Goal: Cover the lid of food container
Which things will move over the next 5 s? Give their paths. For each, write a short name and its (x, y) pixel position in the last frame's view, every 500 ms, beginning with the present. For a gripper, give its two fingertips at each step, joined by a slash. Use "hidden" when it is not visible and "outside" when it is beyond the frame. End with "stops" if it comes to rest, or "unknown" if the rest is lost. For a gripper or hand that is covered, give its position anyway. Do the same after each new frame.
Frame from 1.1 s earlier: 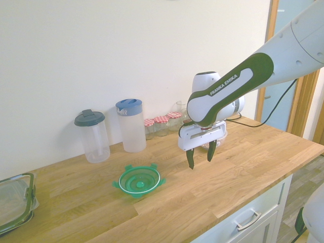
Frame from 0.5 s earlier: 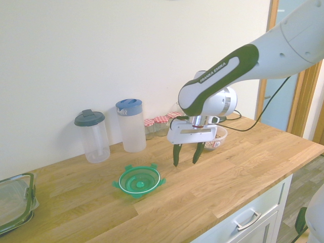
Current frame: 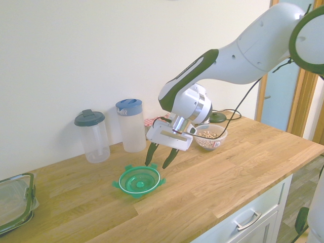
green round lid: (139, 181) (139, 181) (138, 181) (137, 182) (132, 182) (132, 182) (155, 167) (185, 135) (204, 114) (218, 106) (223, 108)
robot gripper: (146, 166)/(164, 169) (135, 170)/(153, 174) (134, 172)/(150, 176) (135, 174)/(149, 177) (137, 177)/(144, 177) (140, 177)/(144, 176) (160, 159)/(164, 157) (187, 126)/(190, 124) (203, 107)/(205, 105) (213, 102)/(214, 100) (217, 106)/(218, 103)

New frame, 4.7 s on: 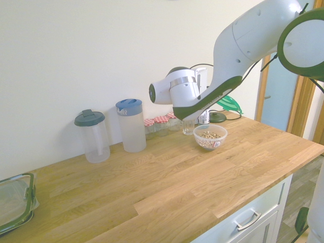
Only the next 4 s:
green round lid: (224, 103) (222, 113) (218, 119) (213, 121) (211, 123) (210, 126) (209, 128) (208, 130) (208, 131)
robot gripper: (218, 100)/(219, 98) (216, 110)/(217, 108) (212, 116)/(213, 113) (207, 118)/(208, 116) (204, 120)/(205, 118) (203, 128)/(205, 117) (198, 133)/(201, 116) (188, 138)/(193, 121) (178, 144)/(188, 127)

